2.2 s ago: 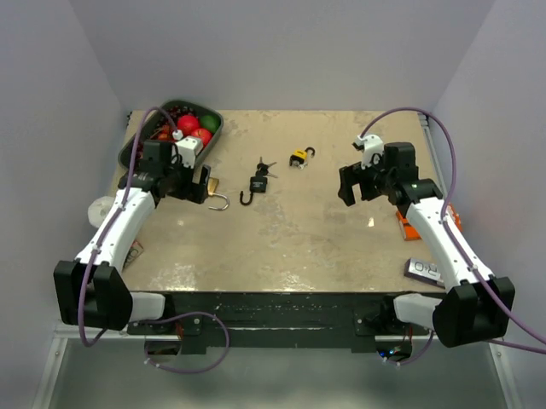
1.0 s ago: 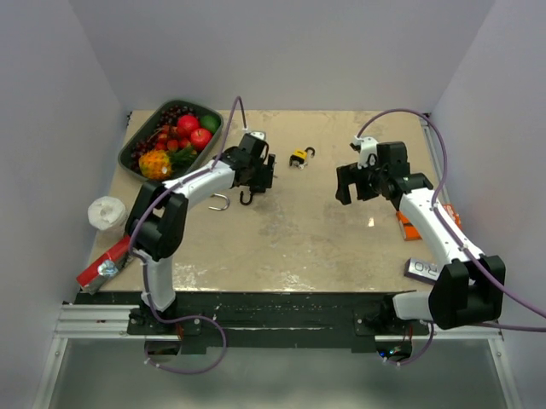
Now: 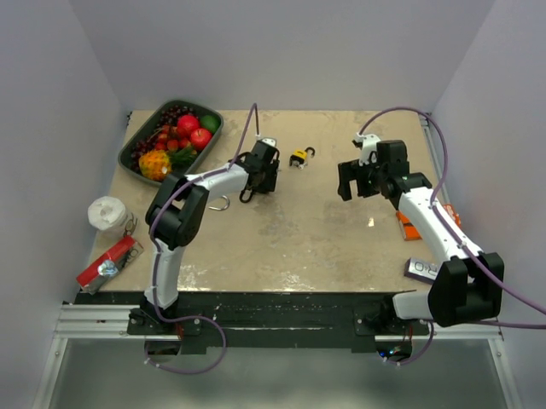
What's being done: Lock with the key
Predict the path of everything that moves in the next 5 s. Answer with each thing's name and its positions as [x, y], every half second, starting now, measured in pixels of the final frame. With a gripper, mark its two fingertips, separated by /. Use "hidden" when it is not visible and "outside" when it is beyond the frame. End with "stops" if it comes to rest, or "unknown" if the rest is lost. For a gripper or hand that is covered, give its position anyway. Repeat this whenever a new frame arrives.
black padlock: [255, 187] [266, 189] [274, 205] [279, 229] [283, 241] [284, 245] [284, 245] [284, 245] [290, 243] [288, 229] [285, 220]
bunch of black-headed keys: hidden hidden [297, 200] [302, 224] [304, 235] [305, 240] hidden hidden hidden hidden [311, 232]
robot's left gripper: [253, 183]/[269, 186] [266, 187]/[281, 192] [283, 201]/[291, 210] [294, 231]/[296, 239] [296, 243]/[297, 250] [297, 244]/[298, 251] [297, 244]/[298, 251] [297, 244]/[297, 251] [267, 189]/[273, 206] [239, 177]/[248, 206] [265, 222]/[263, 244]
robot's right gripper: [339, 192]/[366, 184] [348, 190]/[375, 172] [340, 221]/[354, 189] [329, 241]/[331, 208] [306, 254]/[301, 229] [297, 254]/[293, 234] [293, 253]/[289, 235] [289, 250]/[287, 240] [294, 249]/[293, 238] [290, 224]/[293, 213] [286, 225]/[288, 214]

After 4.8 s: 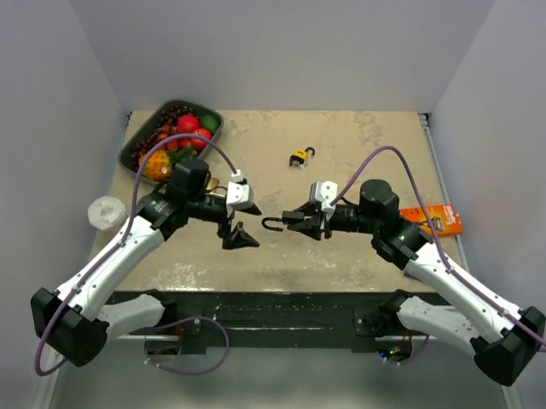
black padlock: [286, 220] [285, 220] [284, 221] [283, 222] [283, 225] [283, 229] [282, 231] [283, 227] [284, 223] [285, 219] [286, 217]
robot's left gripper: [260, 213]/[259, 242] [268, 227]/[268, 238] [272, 225]/[272, 229] [269, 230]/[269, 231] [268, 232]/[268, 234] [269, 234]/[269, 236] [269, 232]/[269, 234] [270, 229]/[270, 230] [271, 226]/[271, 227] [272, 222]/[272, 223] [273, 219]/[273, 221]
robot's right gripper: [288, 224]/[289, 214] [286, 226]/[287, 215] [285, 226]/[287, 215] [283, 229]/[289, 203] [288, 220]/[300, 189] [287, 218]/[300, 189] [296, 240]/[299, 206] [293, 244]/[291, 223] [289, 235]/[288, 223] stops

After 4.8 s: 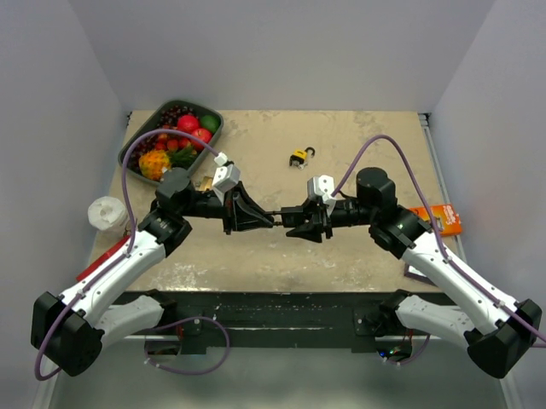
black padlock: [286, 217] [286, 216] [286, 216] [286, 216] [288, 217] [290, 218] [287, 218] [278, 220] [272, 222] [267, 220] [261, 218]
bunch of black-headed keys: hidden hidden hidden hidden hidden hidden hidden hidden [295, 228] [303, 221] [322, 203]
robot's left gripper: [273, 219]/[273, 221] [274, 219]/[274, 221] [274, 218]/[274, 220] [274, 219]/[274, 221] [282, 221]/[281, 222] [286, 222]/[285, 223] [283, 224]/[283, 225] [265, 222]/[265, 223] [263, 224]/[263, 226] [263, 224]/[263, 225] [250, 222]/[250, 224]
robot's right gripper: [286, 234]/[285, 221] [285, 235]/[284, 221] [285, 234]/[284, 221] [284, 234]/[283, 223] [285, 234]/[284, 223] [284, 236]/[284, 225] [284, 238]/[284, 228] [293, 229]/[294, 206] [295, 228]/[295, 214] [293, 221]/[293, 221] [325, 191]/[325, 191]

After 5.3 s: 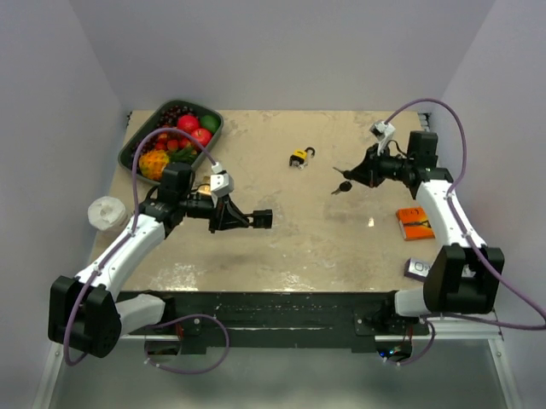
black padlock: [258, 219] [258, 211] [262, 215] [272, 221] [282, 222] [283, 222] hidden [318, 198] [327, 193] [330, 189] [333, 186]
bunch of black-headed keys: [343, 182] [345, 190] [351, 187] [356, 185] hidden [357, 185] [357, 185] hidden hidden [357, 185] [357, 185]
robot's left gripper: [249, 221]/[249, 223] [249, 214]/[249, 215] [254, 219]/[254, 220] [264, 226]/[264, 226] [273, 227]/[273, 227] [275, 226]/[276, 226] [275, 223]/[277, 225] [239, 180]/[247, 185] stops
robot's right gripper: [346, 175]/[347, 175] [349, 180]/[350, 180] [358, 178]/[358, 178] [353, 167]/[371, 157] [292, 223]/[296, 190] [283, 238]/[282, 210] [285, 232]/[286, 211] [319, 207]/[333, 198] [318, 193]/[334, 190] [322, 194]/[338, 192] [324, 187]/[340, 186]

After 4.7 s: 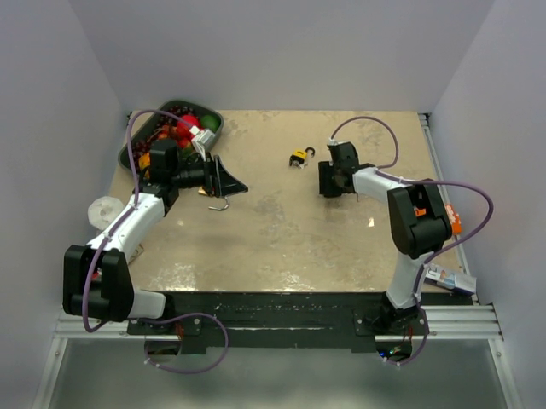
yellow padlock: [301, 157] [301, 157] [301, 157] [301, 157] [301, 157] [301, 157] [295, 166] [285, 186] [276, 208] [271, 228] [268, 233]
robot's left gripper: [238, 183]/[247, 187] [238, 184]/[247, 189] [238, 184]/[247, 190] [237, 177]/[247, 182] [236, 177]/[247, 181] [233, 176]/[244, 181] [230, 178]/[243, 184] [221, 182]/[232, 199] [231, 206]/[233, 236] [253, 217]/[251, 236] [260, 222]/[259, 233]
robot's right gripper: [323, 190]/[339, 189] [324, 187]/[340, 186] [320, 179]/[341, 180] [304, 144]/[328, 146] [288, 155]/[312, 158] [288, 154]/[308, 156] [289, 162]/[302, 161] [279, 175]/[286, 164] [281, 219]/[280, 209] [277, 239]/[274, 229] [274, 243]/[271, 233]

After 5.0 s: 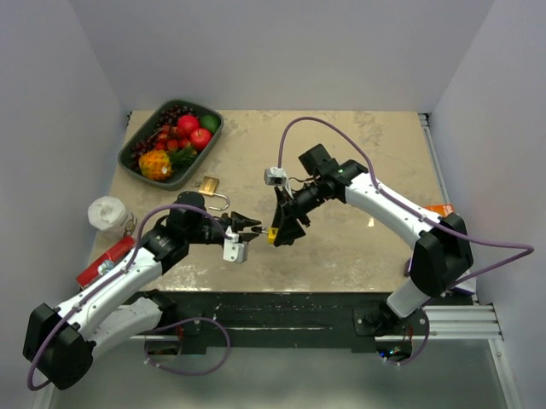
yellow padlock: [268, 233] [268, 235] [268, 236] [273, 234] [278, 232] [280, 228] [279, 226] [278, 225] [278, 225] [279, 228] [281, 234]
robot's left gripper: [260, 222]/[259, 233] [261, 228]/[261, 229] [257, 232]/[257, 233] [264, 235]/[264, 236] [268, 232]/[268, 233] [270, 227]/[270, 228] [269, 223]/[269, 233] [263, 221]/[263, 230] [264, 225]/[264, 227] [267, 229]/[267, 231] [273, 236]/[273, 238]
robot's right gripper: [274, 243]/[271, 233] [274, 243]/[271, 233] [288, 226]/[290, 200] [295, 232]/[297, 200] [288, 250]/[284, 219] [282, 244]/[280, 229] [281, 239]/[281, 229] [280, 237]/[280, 227] [279, 236]/[279, 226] [279, 239]/[278, 229] [279, 246]/[278, 236]

